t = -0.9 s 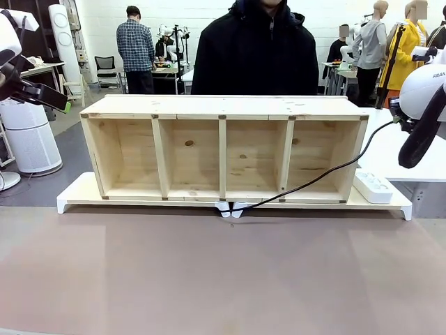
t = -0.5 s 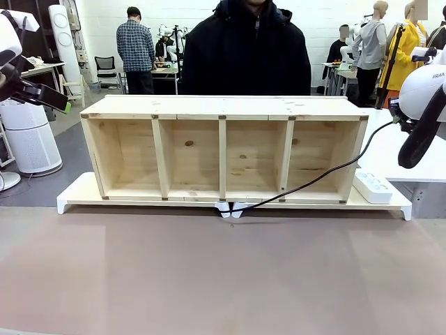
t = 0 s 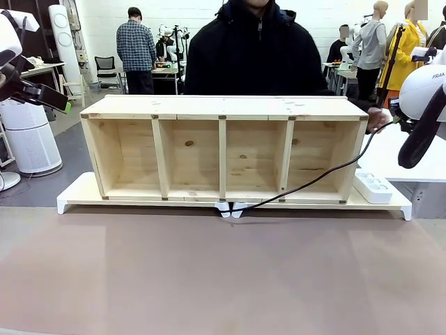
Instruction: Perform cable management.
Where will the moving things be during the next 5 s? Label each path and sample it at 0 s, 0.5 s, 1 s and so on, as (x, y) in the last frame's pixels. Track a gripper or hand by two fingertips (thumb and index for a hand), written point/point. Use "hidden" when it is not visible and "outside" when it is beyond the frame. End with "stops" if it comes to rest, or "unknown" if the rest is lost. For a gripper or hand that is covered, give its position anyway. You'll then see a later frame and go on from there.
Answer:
black power cable with plug: (316, 179) (316, 179) (321, 182) (323, 186) (323, 186) (324, 188) (324, 190) (325, 196) (330, 212) (321, 222) (338, 199)
human hand: (385, 116)/(387, 124) (389, 121)/(390, 128) (386, 129)/(390, 133) (384, 135)/(390, 138) (384, 136)/(390, 140) (390, 142)/(395, 146) (395, 148)/(399, 152) (401, 149)/(404, 155) (412, 136)/(411, 149) (394, 150)/(396, 159) (435, 151)/(442, 156)
robot's right gripper: (401, 121)/(396, 120) (401, 121)/(396, 120) (402, 122)/(396, 121) (413, 123)/(390, 121) (416, 122)/(390, 121) (422, 121)/(387, 119) stops

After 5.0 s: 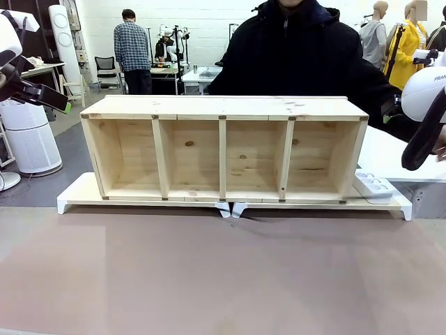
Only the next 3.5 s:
black power cable with plug: (338, 199) (337, 220) (335, 242) (334, 251) stops
human hand: (435, 151)/(442, 156) (406, 158)/(414, 163) (378, 165)/(386, 170) (365, 172)/(373, 177) (367, 174)/(373, 178) (369, 176)/(374, 179) outside outside

